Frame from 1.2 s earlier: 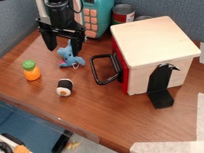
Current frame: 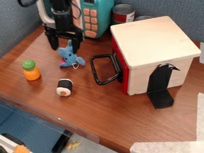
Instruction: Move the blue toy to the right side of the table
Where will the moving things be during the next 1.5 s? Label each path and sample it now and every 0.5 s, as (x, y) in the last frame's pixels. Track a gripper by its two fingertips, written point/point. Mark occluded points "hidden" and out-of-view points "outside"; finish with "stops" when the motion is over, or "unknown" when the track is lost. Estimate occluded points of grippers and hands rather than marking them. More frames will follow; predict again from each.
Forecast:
blue plush toy: (70, 56) (66, 54) (48, 43) (34, 35)
black robot gripper: (55, 50)/(75, 54) (57, 56)/(72, 59) (40, 45)/(52, 46) (27, 35)/(36, 36)

